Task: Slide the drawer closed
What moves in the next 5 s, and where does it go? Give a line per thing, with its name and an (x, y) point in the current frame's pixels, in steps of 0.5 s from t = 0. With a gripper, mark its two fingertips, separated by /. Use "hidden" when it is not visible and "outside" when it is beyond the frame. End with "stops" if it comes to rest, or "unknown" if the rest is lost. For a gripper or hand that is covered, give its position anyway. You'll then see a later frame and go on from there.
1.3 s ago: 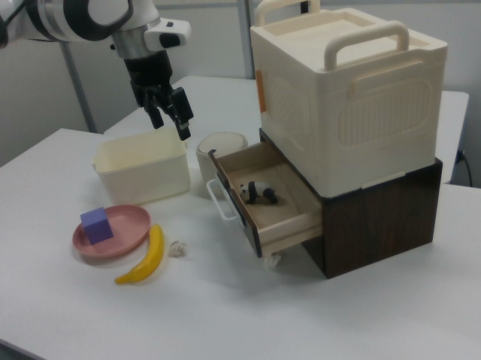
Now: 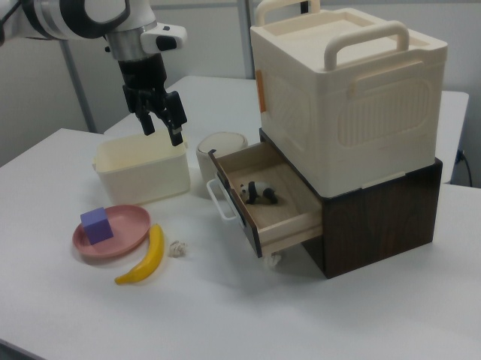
wooden drawer with white handle: (268, 196) (268, 196) (268, 196) (268, 196) (268, 196) (268, 196) (268, 196) (275, 194) (286, 192) (296, 189) (307, 185)
toy panda: (259, 192) (259, 192) (259, 192) (259, 192) (259, 192) (259, 192) (259, 192) (265, 190) (275, 187) (280, 185) hidden
gripper: (177, 144)/(151, 135) (177, 144)/(150, 135) (178, 144)/(151, 136) (179, 144)/(151, 136) (163, 169)/(134, 162) (149, 178)/(147, 177) (158, 208)/(158, 208) (184, 229)/(184, 229) (218, 232)/(218, 232) (248, 229)/(248, 229) (275, 225)/(275, 225)

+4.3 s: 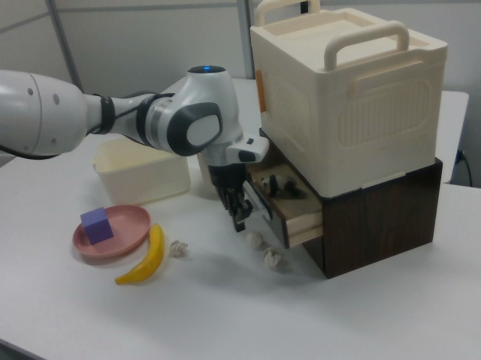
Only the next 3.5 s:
wooden drawer with white handle: (292, 190) (303, 187) (314, 183) (325, 180) stops
gripper: (239, 231)/(239, 231) (261, 224)/(261, 224) (291, 228)/(291, 228) (282, 227)/(282, 227) (230, 188)/(230, 188) (178, 143)/(178, 143) (174, 140)/(160, 133) (179, 138)/(153, 125)

